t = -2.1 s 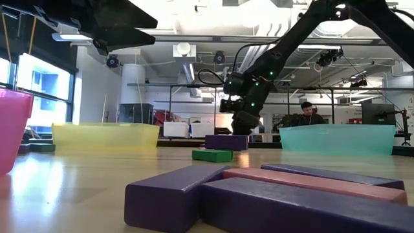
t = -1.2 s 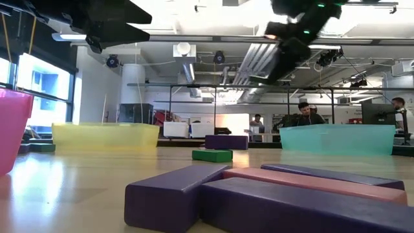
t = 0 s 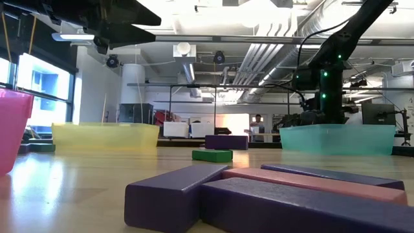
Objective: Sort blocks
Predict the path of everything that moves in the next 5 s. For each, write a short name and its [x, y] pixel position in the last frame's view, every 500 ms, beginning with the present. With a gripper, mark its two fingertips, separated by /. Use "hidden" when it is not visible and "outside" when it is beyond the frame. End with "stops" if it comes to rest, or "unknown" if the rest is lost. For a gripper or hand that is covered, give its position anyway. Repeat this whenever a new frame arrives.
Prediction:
purple block: [226, 142] [226, 142] [226, 142] [226, 142] [226, 142] [226, 142] [226, 142] [226, 142] [221, 124] [214, 71] [209, 45]
robot's left gripper: [156, 37]/[161, 23] [156, 37]/[161, 23] [155, 36]/[159, 22] [155, 36]/[160, 22] [155, 37]/[159, 22] [155, 37]/[160, 23] [155, 37]/[159, 23] [155, 37]/[159, 23] [158, 41]/[162, 27] [178, 50]/[182, 39] [195, 40]/[194, 22]
robot's right gripper: [328, 142]/[333, 141] [328, 142]/[333, 140] [328, 143]/[336, 140] [316, 120]/[324, 120] [264, 73]/[268, 78] [256, 60]/[254, 69] [238, 112]/[239, 114] [239, 145]/[241, 146] [236, 141]/[237, 141] [224, 70]/[223, 72] [218, 52]/[218, 54]

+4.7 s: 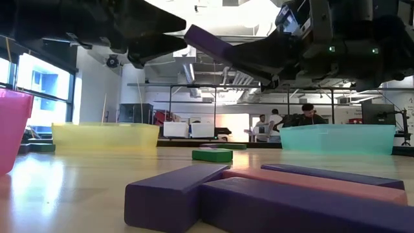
purple block: [215, 47] [203, 44] [202, 47] [195, 54] [166, 64] [116, 105] hidden hidden hidden hidden hidden
robot's left gripper: [188, 44]/[187, 29] [197, 34]/[196, 19] [196, 34]/[195, 32] [195, 42]/[195, 40] [164, 53]/[165, 53] [114, 102]/[116, 102] [106, 123]/[108, 124] [104, 127]/[108, 131] [110, 115]/[118, 121] [146, 86]/[152, 88] [166, 84]/[153, 88]
robot's right gripper: [225, 57]/[224, 60] [212, 53]/[212, 55] [213, 56]/[212, 58] [212, 60]/[211, 68] [224, 68]/[228, 78] [227, 60]/[229, 70] [227, 63]/[229, 73] [228, 67]/[230, 77] [228, 68]/[231, 77] [229, 68]/[231, 77] [252, 13]/[247, 30]

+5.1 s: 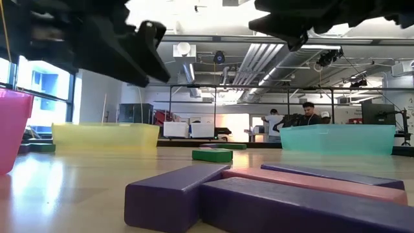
pink block: [312, 192] [312, 192] [312, 192] [312, 192] [323, 193] [333, 193] [340, 193] [333, 185] [317, 179] [254, 168] [250, 167]
purple block: [175, 196] [175, 196] [175, 196] [175, 196] [179, 189] [173, 187] [169, 188] stops
purple block: [332, 181] [332, 181] [332, 181] [332, 181] [332, 181] [337, 181] [340, 181] [332, 172] [336, 173] [347, 175] [347, 175]
robot's left gripper: [170, 79]/[152, 83] [228, 64]/[221, 58] [264, 116]/[253, 116] [270, 124]/[249, 126] [269, 160]/[241, 176] [267, 168]/[247, 182] [307, 157]/[289, 167] [296, 175]/[280, 185] [262, 187]/[249, 193] [268, 183]/[256, 194] [258, 185]/[253, 189]
robot's right gripper: [257, 8]/[251, 25] outside/[272, 17] [311, 0]/[288, 22] outside/[307, 14] outside/[304, 13] outside/[304, 16] stops

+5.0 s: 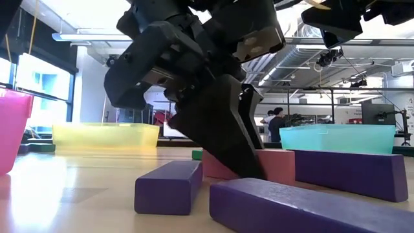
pink block: [250, 167] [179, 47] hidden hidden hidden hidden hidden hidden hidden hidden hidden
robot's left gripper: [258, 185]/[253, 189] [190, 57]/[188, 57] outside outside outside [76, 32]/[83, 25] [137, 65]/[148, 66] [162, 75]/[170, 80] [171, 81]/[178, 86] [178, 73]/[185, 76] [178, 63]/[185, 65]
robot's right gripper: outside/[305, 18] outside/[306, 22] outside/[306, 22] outside/[305, 20] outside/[304, 19] outside/[305, 20] [301, 28]/[287, 41] [241, 82]/[245, 83] [234, 82]/[241, 82] [306, 93]/[302, 97] outside

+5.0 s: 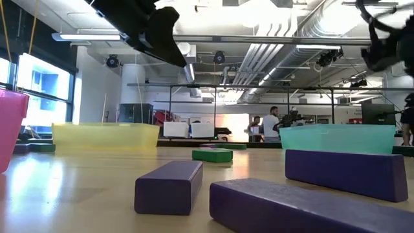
green block: hidden hidden hidden hidden [401, 106] [356, 105] hidden hidden hidden hidden hidden
robot's left gripper: [178, 63]/[185, 65] [177, 64]/[183, 67] [176, 62]/[183, 66] [176, 62]/[183, 65] [180, 85]/[185, 88] [187, 78]/[193, 80] [189, 75]/[195, 78] [191, 69]/[197, 70] [186, 65]/[192, 63] [185, 54]/[192, 49] [166, 55]/[174, 47]
robot's right gripper: outside outside outside outside outside [324, 89]/[327, 90] [313, 114]/[316, 113] [327, 142]/[333, 141] [312, 120]/[321, 118] [275, 56]/[282, 59] [258, 56]/[262, 60]

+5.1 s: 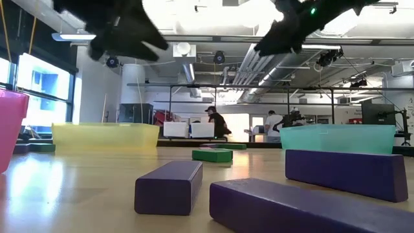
purple block: [18, 149] [18, 149] [18, 149] [17, 149] [20, 149] [22, 149] [22, 149] [21, 149] [41, 150] [46, 150] [46, 150]
robot's left gripper: [158, 58]/[166, 48] [67, 103]/[79, 100] [25, 119]/[43, 121] [13, 137]/[27, 141] [24, 131]/[24, 131] [17, 118]/[20, 123] [25, 128]/[34, 137] [22, 147]/[29, 153] [85, 133]/[92, 133] [57, 130]/[64, 134] [37, 154]/[42, 156]
robot's right gripper: [256, 50]/[260, 55] [269, 20]/[271, 33] [272, 3]/[273, 22] outside/[280, 11] outside/[272, 12] outside/[271, 10] outside/[272, 11] outside/[272, 10] outside/[272, 11] outside/[273, 13] outside/[274, 15]

